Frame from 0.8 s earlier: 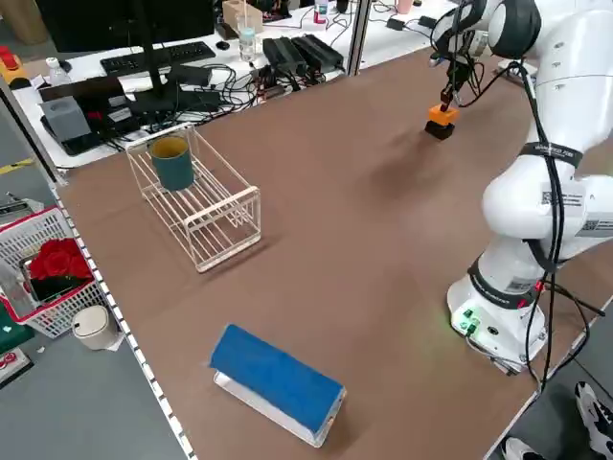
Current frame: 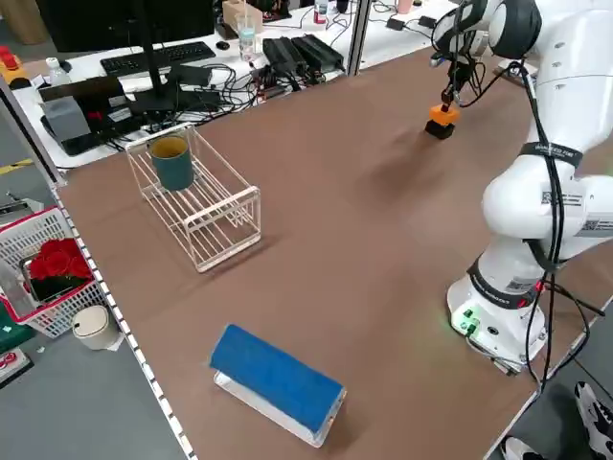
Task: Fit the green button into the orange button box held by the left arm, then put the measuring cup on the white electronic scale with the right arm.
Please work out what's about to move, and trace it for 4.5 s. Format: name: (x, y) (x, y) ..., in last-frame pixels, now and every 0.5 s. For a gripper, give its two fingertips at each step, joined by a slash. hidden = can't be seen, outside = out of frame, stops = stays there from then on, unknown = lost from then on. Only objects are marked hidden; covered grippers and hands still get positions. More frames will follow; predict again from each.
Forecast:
black robot gripper: (443, 111)/(446, 109) (443, 111)/(446, 109) (443, 110)/(446, 108) (443, 109)/(445, 107) (424, 83)/(428, 82) (406, 57)/(410, 57) (367, 41)/(371, 40) (344, 31)/(348, 31) outside outside

